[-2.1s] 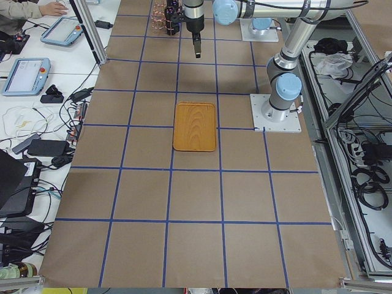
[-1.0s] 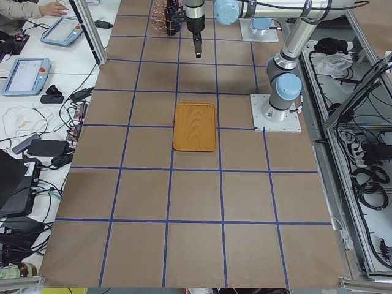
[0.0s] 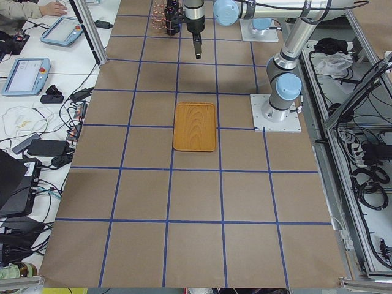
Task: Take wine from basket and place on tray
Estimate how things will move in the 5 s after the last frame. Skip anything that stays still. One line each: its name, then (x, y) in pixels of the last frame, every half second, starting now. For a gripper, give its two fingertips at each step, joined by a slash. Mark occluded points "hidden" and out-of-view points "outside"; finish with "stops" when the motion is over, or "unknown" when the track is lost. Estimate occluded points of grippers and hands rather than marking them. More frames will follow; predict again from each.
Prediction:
dark wine bottle: (172, 12) (172, 12) (172, 12) (172, 12) (172, 12) (172, 12) (172, 10) (173, 9) (173, 7) (175, 2) hidden

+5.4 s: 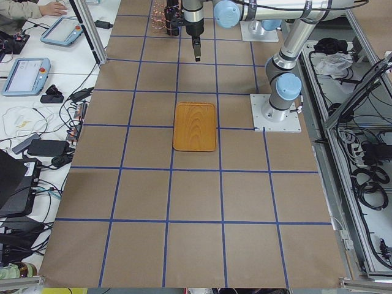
dark wine bottle: hidden hidden (198, 53) (200, 60) (200, 62) stops
robot's left gripper: (198, 61)/(196, 49) (198, 67)/(195, 55) (198, 69)/(195, 56) (199, 69)/(195, 56) (198, 69)/(195, 57) (199, 70)/(195, 57) (199, 70)/(195, 57) (199, 70)/(195, 57) (199, 70)/(195, 57) (197, 65)/(193, 53) (199, 48)/(199, 37)
robot's right gripper: outside (192, 14)/(193, 10) (199, 38)/(199, 35) (201, 46)/(202, 42) (202, 48)/(203, 44) (202, 48)/(203, 45) (202, 49)/(203, 45) (201, 48)/(202, 44) (190, 39)/(192, 29) (183, 16)/(183, 7) (179, 4)/outside

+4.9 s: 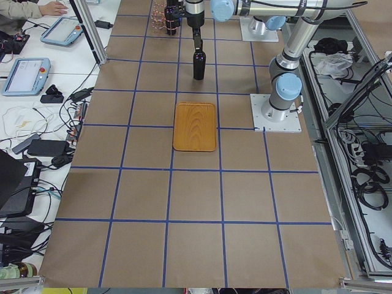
dark wine bottle: (199, 63) (199, 63) (199, 63) (199, 63) (199, 63) (199, 63) (199, 63) (199, 63) (197, 73) (194, 87) (192, 100)
robot's left gripper: (198, 53)/(196, 41) (200, 43)/(202, 31) (200, 47)/(202, 36) (199, 50)/(201, 41) (200, 52)/(202, 42) (201, 52)/(203, 44) (201, 51)/(203, 46) (202, 51)/(203, 47) (196, 50)/(197, 47) (187, 68)/(188, 64) (191, 89)/(192, 84)
robot's right gripper: (180, 7)/outside (179, 0)/outside outside outside outside outside outside outside stops

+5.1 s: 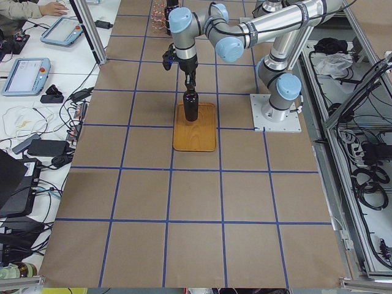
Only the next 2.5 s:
dark wine bottle: (191, 104) (193, 109) (195, 112) stops
robot's left gripper: (193, 92)/(194, 87) (196, 100)/(196, 95) (196, 102)/(196, 97) (195, 103)/(196, 92) (190, 86)/(190, 72) (188, 62)/(188, 50)

